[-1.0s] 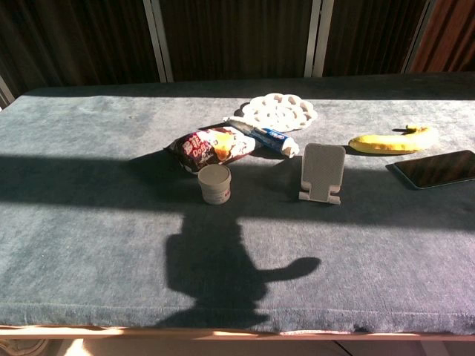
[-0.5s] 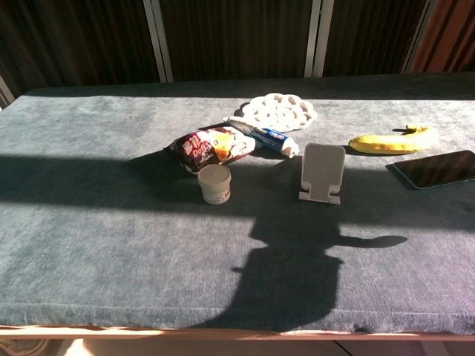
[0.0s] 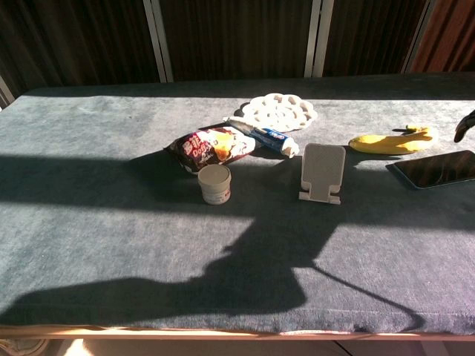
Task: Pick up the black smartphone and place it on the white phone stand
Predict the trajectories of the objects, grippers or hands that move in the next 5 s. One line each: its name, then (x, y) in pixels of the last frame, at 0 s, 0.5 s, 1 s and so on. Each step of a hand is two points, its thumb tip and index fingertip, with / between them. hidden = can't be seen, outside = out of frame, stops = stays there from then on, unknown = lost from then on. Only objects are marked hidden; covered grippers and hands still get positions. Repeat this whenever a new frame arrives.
black smartphone: (445, 169) (445, 169) (445, 169) (445, 170) (445, 173) (446, 175) (447, 177) (443, 161) (427, 133) (383, 117) (339, 113)
five-fingered robot hand: (474, 177)/(456, 141) (474, 185)/(448, 148) (467, 191)/(442, 153) (463, 190)/(442, 156) (462, 191)/(442, 158) (462, 192)/(444, 160) (463, 194)/(444, 162) (468, 177)/(443, 142) (456, 144)/(424, 107) (418, 114)/(374, 87) (367, 99)/(317, 95)

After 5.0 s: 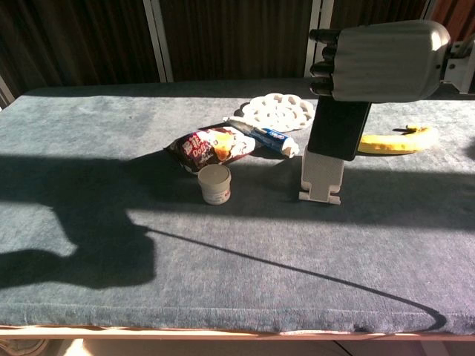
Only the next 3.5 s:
black smartphone: (339, 113) (327, 133) (325, 155) (323, 159) (330, 160) stops
five-fingered robot hand: (367, 99)/(317, 95) (353, 121)/(302, 118) (351, 142)/(302, 138) (350, 146)/(300, 142) (357, 147)/(306, 142) (363, 147)/(309, 141) (362, 146)/(298, 136) (363, 144)/(287, 131)

